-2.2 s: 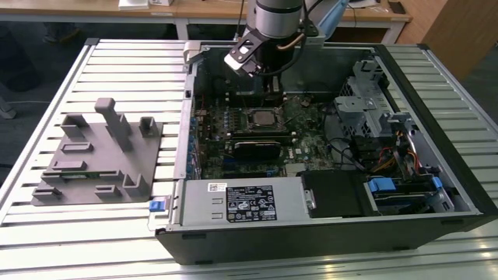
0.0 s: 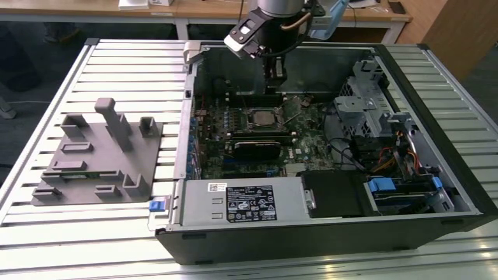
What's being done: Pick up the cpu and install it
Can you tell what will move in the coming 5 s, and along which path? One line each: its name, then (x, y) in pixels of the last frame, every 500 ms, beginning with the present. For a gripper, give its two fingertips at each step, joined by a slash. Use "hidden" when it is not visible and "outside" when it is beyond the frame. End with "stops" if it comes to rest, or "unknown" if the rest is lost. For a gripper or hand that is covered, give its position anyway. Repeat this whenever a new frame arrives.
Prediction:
gripper: (269, 97)/(269, 97) (272, 97)/(272, 97) (277, 97)/(277, 97) (280, 96)/(280, 96) (283, 95)/(283, 95) (285, 96)/(285, 96) (287, 96)/(287, 96) (288, 96)/(288, 96) (290, 97)/(290, 97) (291, 99)/(291, 99) (294, 100)/(294, 100)

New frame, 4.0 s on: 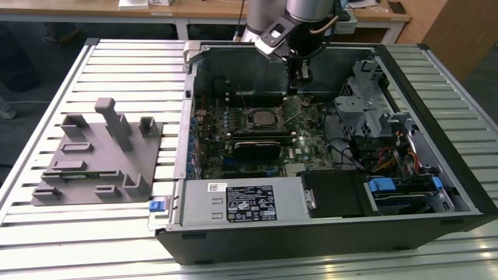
gripper: (290, 97)/(290, 97) (291, 99)/(291, 99) (294, 100)/(294, 100) (297, 100)/(297, 100) (300, 101)/(300, 100) (302, 101)/(302, 101) (304, 102)/(304, 101) (306, 102)/(306, 102) (306, 103)/(306, 103) stops

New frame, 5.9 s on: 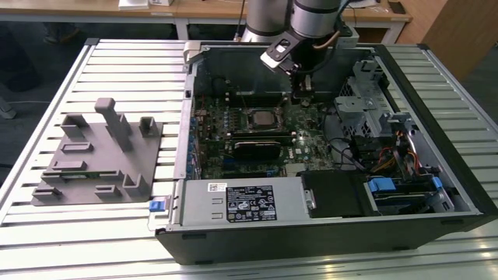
metal CPU socket load plate: (282, 109) (279, 109) (269, 115) (265, 117) stops
gripper: (293, 106)/(293, 106) (288, 107)/(288, 106) (285, 107)/(285, 107) (282, 107)/(282, 107) (277, 108)/(277, 108) (269, 109)/(269, 109) (267, 110)/(267, 109) (266, 110)/(266, 110) (265, 110)/(265, 110) (262, 111)/(262, 111) (259, 112)/(259, 112)

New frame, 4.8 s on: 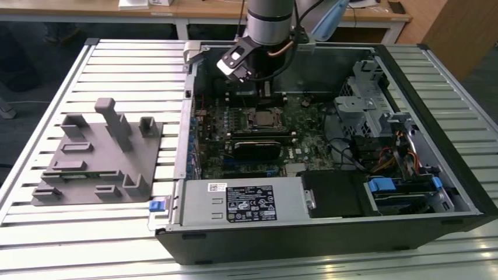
gripper: (261, 111)/(261, 111) (258, 114)/(258, 113) (256, 116)/(256, 116) (256, 118)/(256, 118) (256, 120)/(256, 119) (255, 120)/(255, 120) (257, 120)/(257, 120) (258, 119)/(258, 119) (258, 116)/(258, 115) (261, 116)/(261, 115) (264, 116)/(264, 115)

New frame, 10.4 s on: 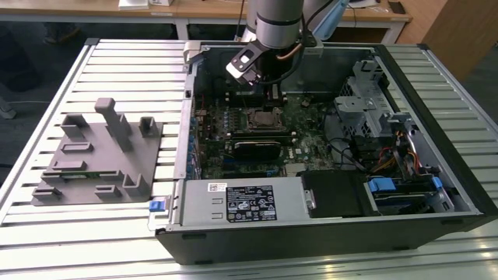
gripper: (267, 113)/(267, 113) (267, 113)/(267, 113) (267, 113)/(267, 113) (267, 112)/(267, 112) (267, 111)/(267, 111) (268, 110)/(267, 110) (268, 109)/(268, 108) (268, 106)/(268, 106) (269, 104)/(269, 103) (269, 99)/(269, 99) (270, 96)/(270, 95)

